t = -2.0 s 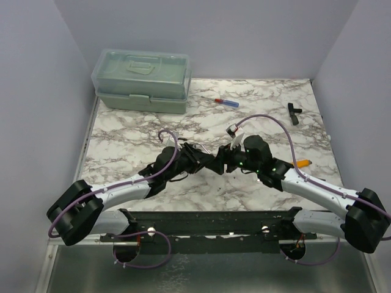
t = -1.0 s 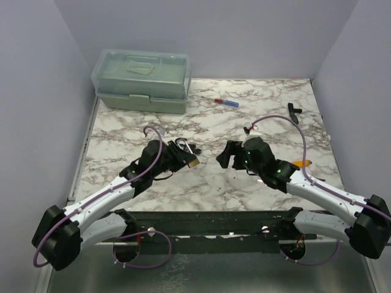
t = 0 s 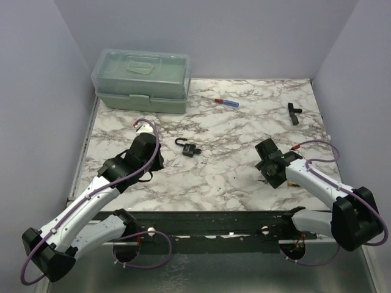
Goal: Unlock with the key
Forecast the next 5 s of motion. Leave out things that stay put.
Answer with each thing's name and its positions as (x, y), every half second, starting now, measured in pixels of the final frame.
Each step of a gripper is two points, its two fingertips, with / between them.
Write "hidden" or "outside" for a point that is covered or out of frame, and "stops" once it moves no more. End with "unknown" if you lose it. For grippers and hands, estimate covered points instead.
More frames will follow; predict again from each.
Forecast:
small silver keys on a ring: (261, 181) (261, 181) (260, 177) (257, 175) (245, 177) (233, 180) (226, 182) stops
robot's left gripper: (158, 159)/(161, 159) (157, 157)/(161, 157) (156, 156)/(160, 156) (155, 156)/(159, 155) (154, 155)/(157, 155) (153, 154)/(156, 154) (153, 154)/(157, 153) (157, 156)/(160, 155) (168, 172)/(171, 171) (176, 175)/(178, 174) (171, 183)/(181, 177)
robot's right gripper: (262, 170)/(272, 182) (263, 173)/(270, 182) (268, 179)/(269, 181) (260, 171)/(260, 171) (230, 175)/(231, 175) (226, 177)/(242, 179) (222, 172)/(231, 175) (227, 177)/(233, 179) (228, 176)/(229, 176) stops

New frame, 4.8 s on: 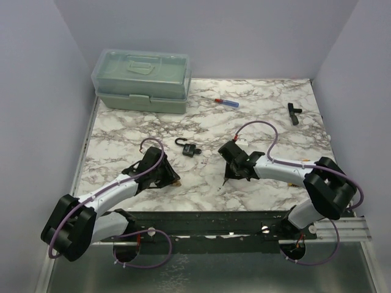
small silver keys on a ring: (225, 181) (225, 180) (223, 176) (219, 171) (211, 171) (206, 174) (204, 176) (203, 177) (200, 176) (195, 165) (191, 164)
robot's left gripper: (174, 181)/(179, 177) (168, 186)/(181, 177) (169, 181)/(182, 172) (184, 174)/(192, 168) (196, 165)/(200, 161) (200, 164)/(203, 163) (203, 166)/(205, 165) (205, 168)/(205, 168) (202, 166)/(202, 165) (196, 156)/(196, 156) (192, 155)/(192, 155)
robot's right gripper: (229, 174)/(229, 174) (229, 174)/(229, 174) (228, 173)/(228, 173) (220, 170)/(220, 170) (213, 172)/(213, 172) (206, 177)/(206, 177) (205, 178)/(205, 178) (205, 179)/(205, 179) (202, 180)/(210, 171) (203, 176)/(211, 167) (196, 170)/(198, 163)

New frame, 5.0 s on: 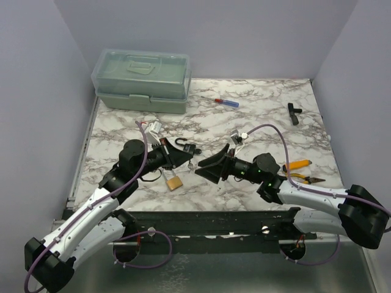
small silver keys on a ring: (191, 164) (191, 164) (191, 164) (190, 164) (191, 164) (197, 163) (204, 162) (212, 165) (217, 168) (218, 171) (219, 173)
robot's left gripper: (192, 155)/(192, 155) (191, 153)/(191, 153) (192, 153)/(192, 153) (191, 152)/(191, 152) (187, 153)/(187, 153) (176, 156)/(184, 156) (163, 162)/(176, 155) (162, 171)/(180, 162) (160, 179)/(179, 170) (162, 184)/(180, 176) (166, 184)/(182, 177)
robot's right gripper: (195, 170)/(198, 163) (191, 168)/(192, 163) (189, 166)/(189, 164) (188, 164)/(188, 164) (188, 163)/(188, 163) (190, 160)/(190, 160) (204, 160)/(204, 160) (214, 166)/(214, 166) (217, 169)/(217, 169) (219, 172)/(219, 172) (221, 173)/(221, 173)

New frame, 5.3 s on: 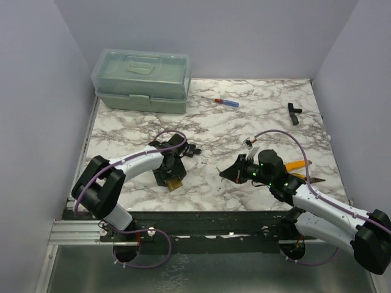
brass padlock: (172, 179) (172, 179) (173, 179) (173, 179) (174, 178) (179, 171) (186, 162) (191, 161) stops
small silver keys on a ring: (219, 173) (220, 174) (220, 174) (220, 174) (219, 174) (216, 174) (212, 173) (207, 174) (205, 174) stops
robot's left gripper: (167, 185)/(181, 179) (168, 185)/(180, 180) (166, 184)/(186, 178) (169, 184)/(180, 182) (169, 184)/(181, 181) (176, 172)/(188, 167) (183, 162)/(194, 156) (191, 164)/(200, 157) stops
robot's right gripper: (221, 173)/(221, 173) (221, 174)/(221, 174) (221, 174)/(221, 174) (221, 174)/(221, 174) (221, 175)/(221, 175) (217, 175)/(217, 175) (213, 174)/(213, 174) (208, 176)/(208, 176) (205, 176)/(205, 176) (204, 174)/(204, 174) (203, 173)/(203, 173)

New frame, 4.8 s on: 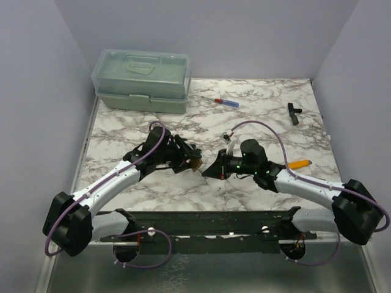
brass padlock: (191, 161) (191, 160) (190, 160) (189, 160) (189, 159) (188, 159) (187, 158) (187, 157) (185, 156) stops
small silver keys on a ring: (202, 173) (203, 173) (202, 173) (201, 172) (201, 172) (200, 171) (199, 169) (197, 167) (197, 164) stops
robot's left gripper: (193, 164)/(200, 156) (192, 164)/(199, 155) (192, 164)/(199, 156) (191, 164)/(199, 156) (191, 164)/(198, 156) (189, 163)/(196, 155) (188, 161)/(195, 153) (186, 159)/(193, 151) (184, 158)/(191, 150) stops
robot's right gripper: (203, 173)/(203, 173) (204, 173)/(204, 173) (204, 172)/(204, 172) (203, 171)/(203, 171) (202, 172)/(202, 172) (201, 170)/(201, 170) (200, 168)/(200, 168) (199, 167)/(199, 167) (198, 165)/(198, 165) stops

